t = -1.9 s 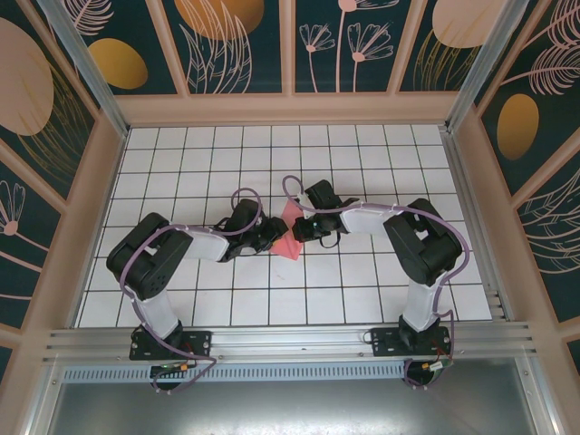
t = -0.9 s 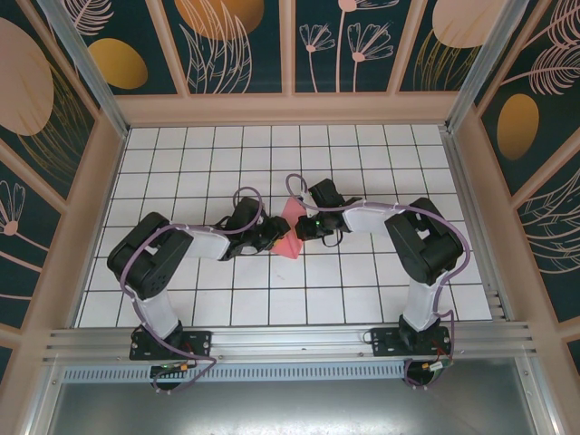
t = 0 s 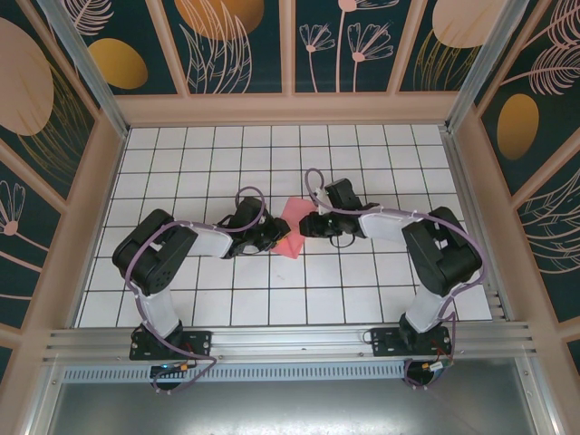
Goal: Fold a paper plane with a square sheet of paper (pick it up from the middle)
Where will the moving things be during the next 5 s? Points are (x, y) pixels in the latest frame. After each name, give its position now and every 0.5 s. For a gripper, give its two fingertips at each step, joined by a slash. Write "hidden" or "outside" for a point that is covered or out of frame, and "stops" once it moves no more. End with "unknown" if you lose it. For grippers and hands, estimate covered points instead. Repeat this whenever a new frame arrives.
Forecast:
robot's left gripper: (285, 235)/(289, 230) (285, 234)/(289, 230) (285, 234)/(289, 230) (285, 234)/(289, 230) (285, 234)/(289, 230) (280, 236)/(285, 230) (282, 243)/(284, 242) stops

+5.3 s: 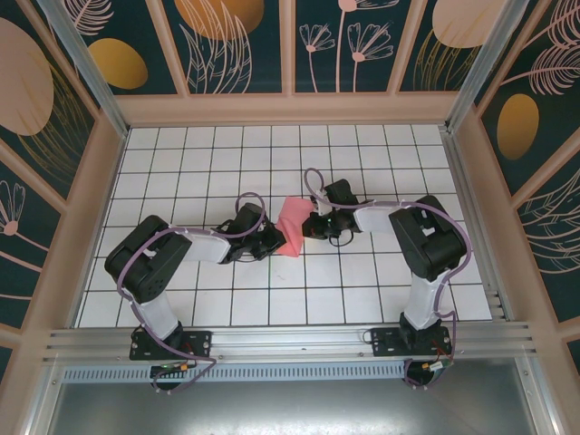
robot's left gripper: (283, 243)/(284, 242) (283, 243)/(284, 242) (283, 243)/(284, 242) (280, 233)/(280, 233) (291, 223)/(291, 222) (289, 233)/(289, 233) stops
robot's right gripper: (302, 233)/(303, 233) (302, 233)/(302, 233) (302, 233)/(302, 233) (301, 233)/(302, 233) (301, 233)/(302, 233) (301, 233)/(302, 233) (302, 226)/(307, 226) (288, 233)/(289, 233) (291, 240)/(292, 240) stops

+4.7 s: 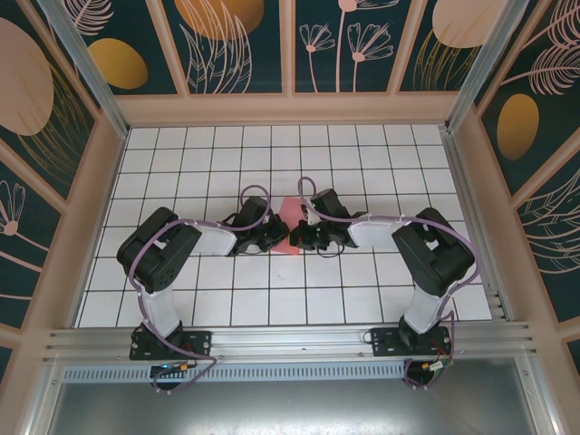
robot's right gripper: (289, 243)/(290, 243) (291, 246)/(291, 246) (292, 248)/(293, 248) (290, 249)/(291, 250) (291, 250)/(292, 250) (294, 251)/(294, 251) (303, 257)/(303, 257) (294, 241)/(294, 242) (293, 250)/(293, 250) stops

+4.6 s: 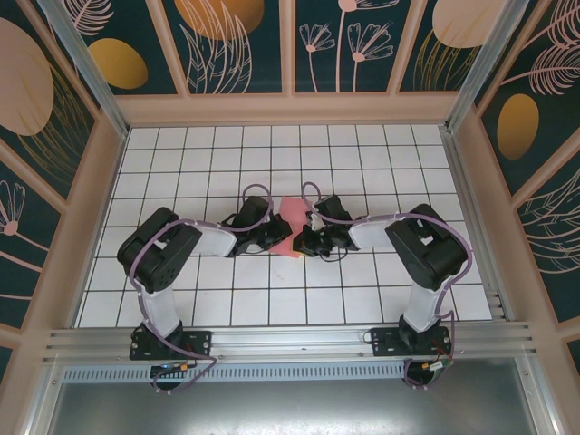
robot's left gripper: (290, 231)/(291, 231) (285, 227)/(285, 227) (275, 218)/(276, 218) (270, 216)/(271, 215) (286, 228)/(286, 227) stops
robot's right gripper: (293, 250)/(293, 250) (293, 250)/(294, 250) (293, 250)/(294, 250) (295, 252)/(295, 252) (297, 252)/(298, 253) (288, 237)/(288, 237) (291, 243)/(292, 243) (289, 246)/(289, 246) (298, 255)/(298, 255) (305, 252)/(310, 254) (300, 240)/(308, 245)

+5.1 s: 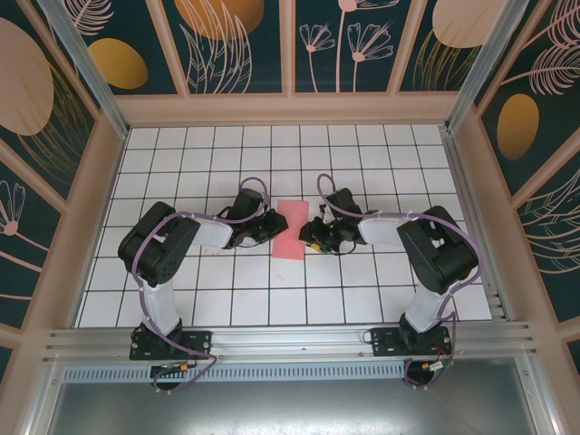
pink paper sheet: (290, 229) (289, 229) (290, 227) (290, 225) (293, 224) (301, 226) (310, 228) (315, 229) stops
robot's left gripper: (285, 227)/(287, 226) (282, 227)/(288, 223) (282, 228)/(286, 226) (282, 227)/(286, 224) (256, 198)/(262, 194) (213, 209)/(229, 199) (194, 215)/(210, 201) (190, 218)/(206, 203) (239, 216)/(253, 208) (276, 207)/(286, 201) (307, 206)/(313, 203)
robot's right gripper: (300, 239)/(308, 244) (298, 237)/(306, 242) (297, 235)/(304, 240) (295, 234)/(298, 237) (300, 225)/(301, 225) (329, 197)/(330, 197) (324, 229)/(326, 228) (277, 233)/(295, 233) (306, 243)/(306, 243) (304, 247)/(305, 248) (302, 246)/(303, 247)

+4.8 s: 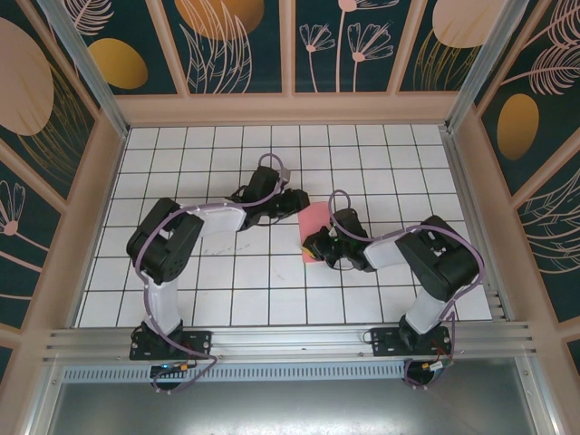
pink paper sheet: (315, 232) (315, 232) (315, 232) (315, 232) (315, 232) (313, 236) (302, 239) stops
robot's left gripper: (302, 204)/(308, 201) (305, 207)/(311, 204) (305, 207)/(311, 204) (305, 207)/(312, 205) (306, 208)/(313, 206) (294, 196)/(305, 193) (281, 225)/(293, 224) (296, 249)/(312, 256) (299, 258)/(320, 271) (301, 256)/(310, 261) (311, 262)/(311, 262)
robot's right gripper: (303, 246)/(304, 247) (302, 246)/(303, 247) (322, 225)/(329, 231) (327, 233)/(334, 240) (324, 231)/(329, 236) (324, 235)/(325, 236) (312, 237)/(316, 243) (309, 226)/(312, 230) (309, 228)/(312, 232) (312, 231)/(316, 235) (318, 231)/(323, 235)

